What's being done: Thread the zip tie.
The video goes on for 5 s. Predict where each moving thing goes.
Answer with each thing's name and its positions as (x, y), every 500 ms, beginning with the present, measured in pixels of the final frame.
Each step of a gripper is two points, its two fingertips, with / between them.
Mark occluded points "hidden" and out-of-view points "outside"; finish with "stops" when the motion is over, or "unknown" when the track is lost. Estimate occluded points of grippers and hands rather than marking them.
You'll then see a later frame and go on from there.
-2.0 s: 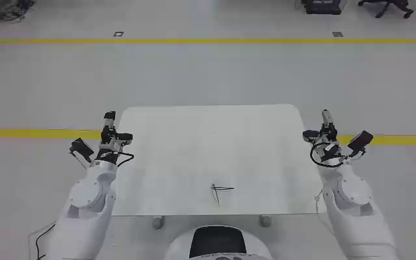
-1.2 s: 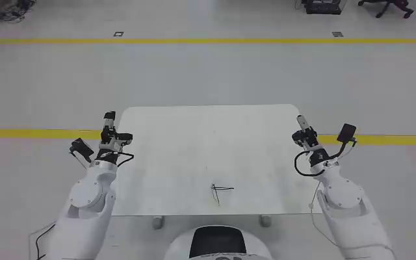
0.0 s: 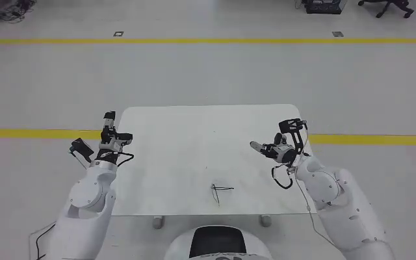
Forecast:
robot's right gripper: (249, 144)/(276, 138) (243, 147)/(272, 135) (235, 158)/(262, 138) (236, 163)/(261, 141) (231, 177)/(251, 151) (231, 177)/(251, 151) (222, 187)/(239, 158) (220, 191)/(235, 160) (219, 194)/(234, 164) (212, 203)/(231, 175) (211, 202)/(232, 176)

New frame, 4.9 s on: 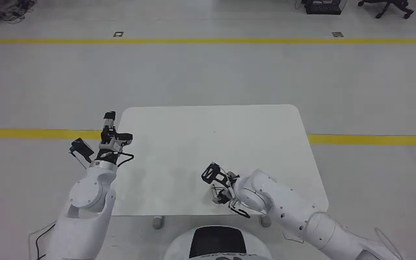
robot's right gripper: (212, 203)/(232, 175) (209, 204)/(231, 178) (207, 204)/(229, 178) (207, 201)/(230, 176) (208, 201)/(232, 177) (211, 195)/(227, 180) (212, 194)/(221, 184) (212, 197)/(220, 189) (215, 195)/(219, 191) (214, 195)/(218, 192) (215, 195)/(217, 194)

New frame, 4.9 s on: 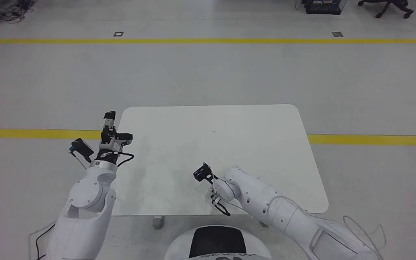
black zip tie: (216, 194) (216, 194) (216, 194) (216, 194) (216, 194) (219, 193) (224, 192) (224, 191) (225, 186) (226, 181) (227, 177)
robot's right gripper: (215, 195)/(217, 194) (214, 196)/(217, 193) (214, 197)/(219, 193) (216, 195)/(216, 195) (217, 195)/(217, 195) (221, 194)/(221, 194) (223, 192)/(223, 192) (222, 190)/(222, 190) (223, 189)/(224, 189) (225, 182)/(225, 181) (226, 177)/(226, 176)

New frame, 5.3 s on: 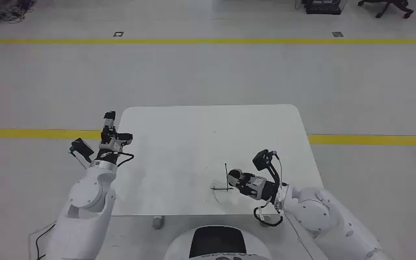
black zip tie: (227, 177) (233, 168) (238, 161) (237, 160) (233, 161) (229, 159) (225, 156) (224, 154) (222, 151) (221, 150) (217, 148)
robot's left gripper: (126, 135)/(111, 113) (126, 135)/(111, 113) (126, 135)/(111, 113) (136, 135)/(125, 112) (158, 139)/(156, 116) (181, 147)/(186, 128) (186, 151)/(190, 131) (188, 160)/(186, 137) (189, 161)/(189, 139) (191, 161)/(189, 139) (198, 159)/(192, 136)
robot's right gripper: (226, 177)/(226, 176) (233, 164)/(234, 163) (238, 160)/(238, 160) (237, 158)/(237, 158) (233, 159)/(233, 159) (227, 156)/(227, 156) (225, 154)/(225, 154) (222, 151)/(222, 151) (223, 149)/(223, 149) (221, 149)/(221, 149) (217, 147)/(217, 147)

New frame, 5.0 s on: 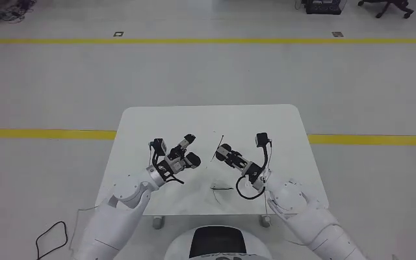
black zip tie: (217, 148) (217, 147) (216, 144) (216, 145) (216, 145) (215, 145) (209, 147) (205, 153) (203, 160) (202, 166) (205, 172)
robot's left gripper: (198, 159)/(192, 136) (204, 161)/(201, 139) (207, 161)/(206, 142) (209, 161)/(208, 143) (212, 152)/(212, 148) (212, 150)/(212, 150) (206, 151)/(206, 150) (203, 154)/(203, 153) (199, 168)/(199, 168) (199, 167)/(199, 167) (200, 175)/(200, 175)
robot's right gripper: (217, 147)/(217, 147) (215, 145)/(215, 145) (217, 143)/(217, 143) (216, 144)/(216, 144) (216, 144)/(216, 144) (217, 144)/(217, 144) (222, 143)/(224, 149) (225, 146)/(229, 154) (230, 157)/(233, 163) (231, 162)/(231, 170) (234, 163)/(231, 179)

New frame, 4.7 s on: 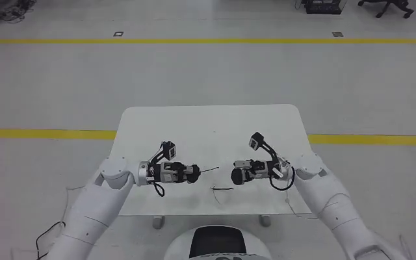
black zip tie: (203, 171) (206, 172) (208, 175) (209, 176) (211, 176) stops
robot's left gripper: (200, 172)/(200, 172) (201, 173)/(201, 173) (202, 176)/(202, 176) (203, 176)/(203, 176) (204, 177)/(204, 177) (205, 178)/(205, 178) (205, 179)/(205, 178) (205, 179)/(205, 178) (206, 179)/(206, 178) (206, 184)/(206, 175) (204, 190)/(206, 165)
robot's right gripper: (235, 163)/(232, 178) (234, 162)/(229, 180) (231, 165)/(226, 177) (229, 168)/(226, 176) (225, 172)/(224, 175) (224, 173)/(224, 175) stops

